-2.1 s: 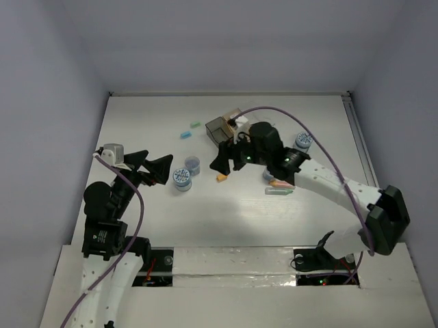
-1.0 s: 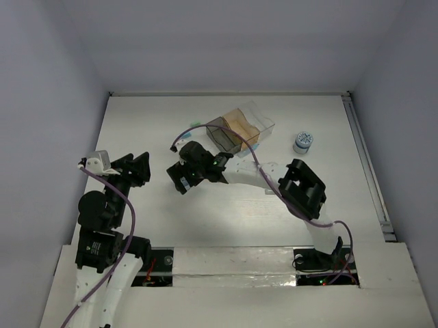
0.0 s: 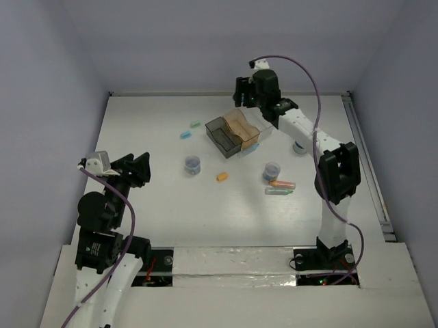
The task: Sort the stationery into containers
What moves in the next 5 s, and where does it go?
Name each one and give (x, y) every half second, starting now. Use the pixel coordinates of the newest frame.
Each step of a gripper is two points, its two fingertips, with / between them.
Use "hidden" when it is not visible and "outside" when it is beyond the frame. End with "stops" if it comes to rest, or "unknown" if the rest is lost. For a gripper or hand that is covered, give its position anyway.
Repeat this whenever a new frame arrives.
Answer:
blue jar with patterned lid: (244, 98) (250, 104) (251, 109) stops
blue jar with patterned lid: (302, 142) (302, 142) (302, 142) (302, 142) (302, 142) (301, 140) (287, 126) (270, 109) (265, 117) (262, 121) (262, 122)
left gripper: (132, 154)/(149, 153) (133, 154)/(149, 153) (135, 153)/(150, 152) (137, 154)/(152, 153) (139, 154)/(155, 154) (140, 154)/(156, 155) (141, 154)/(157, 155) (142, 154)/(157, 154) (142, 154)/(158, 154) (142, 154)/(158, 154) (149, 151)/(167, 154)
right gripper: (237, 105)/(250, 106) (244, 108)/(257, 108) (245, 112)/(258, 112) (260, 122)/(276, 125) (288, 138)/(310, 146) (287, 137)/(309, 145) (279, 127)/(295, 132) (263, 112)/(277, 114) (259, 122)/(274, 124) (259, 138)/(275, 140) (262, 164)/(279, 165)

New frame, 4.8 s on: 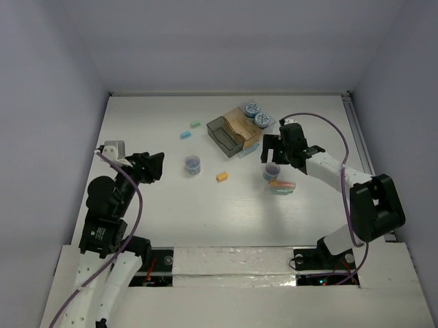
clear tub of paper clips: (272, 172) (272, 172) (266, 160) (255, 137) (243, 120) (240, 124) (240, 126) (240, 126) hidden hidden hidden
left gripper: (148, 152)/(164, 153) (151, 148)/(174, 156) (173, 151)/(189, 167) (182, 152)/(198, 169) (183, 156)/(202, 167) (183, 163)/(205, 165) (188, 161)/(206, 163) (210, 134)/(226, 136) (235, 123)/(251, 124) (243, 128)/(259, 129) (242, 130)/(258, 131)
right gripper: (263, 162)/(279, 163) (261, 169)/(280, 169) (259, 157)/(275, 160) (248, 135)/(263, 138) (237, 118)/(251, 121) (230, 120)/(248, 120) (239, 128)/(256, 130) (263, 148)/(273, 157) (276, 160)/(283, 174) stops

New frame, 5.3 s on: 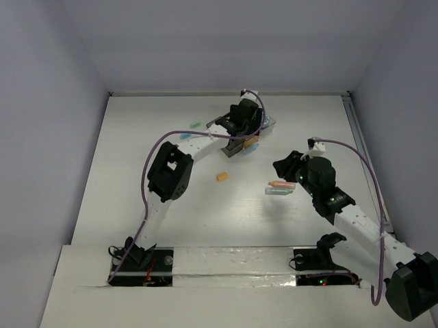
left gripper: (242, 131)/(257, 133) (235, 134)/(256, 136) (244, 159)/(263, 170) (267, 173)/(288, 200) (236, 159)/(256, 172) (198, 132)/(217, 131) (187, 122)/(205, 122) (186, 121)/(201, 125) (188, 123)/(201, 126) stops
right gripper: (274, 163)/(281, 177) (274, 163)/(281, 177) (282, 162)/(287, 177) (293, 158)/(296, 174) (290, 160)/(294, 175) (286, 161)/(290, 176) (283, 163)/(288, 177) (282, 163)/(287, 178) stops

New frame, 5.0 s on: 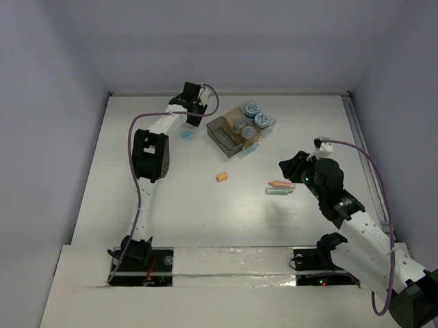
green highlighter: (279, 191) (279, 191) (279, 191) (279, 191) (279, 191) (279, 191) (279, 191) (277, 192) (275, 192) (273, 192) (263, 184)
orange highlighter: (282, 184) (282, 184) (282, 184) (282, 184) (282, 184) (282, 184) (282, 184) (282, 182) (282, 179) (283, 177) (283, 175)
left gripper: (188, 123)/(198, 127) (188, 123)/(197, 127) (198, 128)/(205, 130) (221, 170)/(227, 171) (238, 207)/(250, 198) (247, 208)/(265, 187) (264, 202)/(283, 182) (263, 201)/(278, 185) (262, 200)/(273, 187) (261, 199)/(268, 189) (252, 191)/(257, 186)
right gripper: (279, 163)/(285, 177) (279, 162)/(284, 177) (279, 162)/(285, 178) (278, 166)/(285, 180) (276, 169)/(283, 181) (286, 163)/(292, 179) (309, 152)/(313, 177) (306, 153)/(310, 177) (303, 154)/(307, 176) (300, 155)/(304, 176) (291, 160)/(297, 177)

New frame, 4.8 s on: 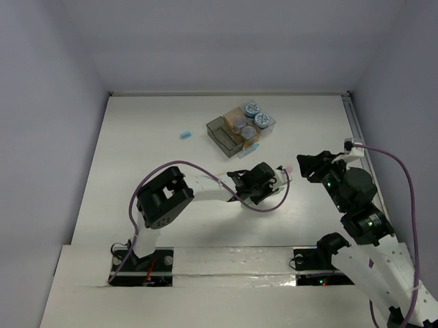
green highlighter cap: (247, 203) (247, 203) (247, 203) hidden hidden (220, 191) hidden hidden (224, 187) stops
green highlighter: (272, 192) (246, 169) (220, 184) (216, 186) (214, 184) (210, 181) (205, 176) stops
left gripper: (261, 199)/(264, 191) (236, 176)/(242, 178) (213, 191)/(219, 193) (209, 193)/(215, 196) (207, 191)/(213, 195) (204, 189)/(210, 192) (198, 184)/(205, 187) stops
right gripper: (298, 156)/(302, 176) (277, 168)/(286, 181) (255, 196)/(256, 205) (242, 199)/(240, 207) (236, 188)/(239, 195) (229, 187)/(235, 192) (212, 191)/(218, 195) (216, 193)/(221, 198) (224, 194)/(228, 200) (229, 192)/(232, 197) (224, 192)/(229, 197)

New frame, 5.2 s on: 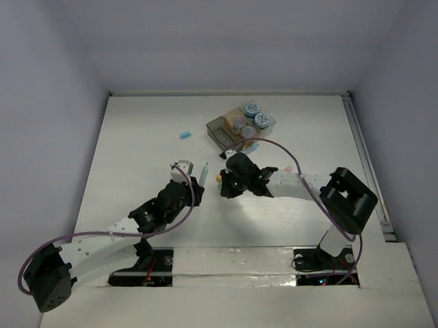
green highlighter cap: (222, 186) (222, 185) hidden hidden hidden (214, 181) hidden hidden hidden hidden hidden
right gripper: (221, 193)/(227, 197) (226, 187)/(230, 192) (222, 185)/(230, 188) (214, 184)/(229, 185) (219, 184)/(232, 192) (226, 185)/(235, 200) (221, 184)/(229, 199) (209, 182)/(216, 191) (208, 185)/(216, 194) (215, 192)/(224, 203) (215, 192)/(229, 210)

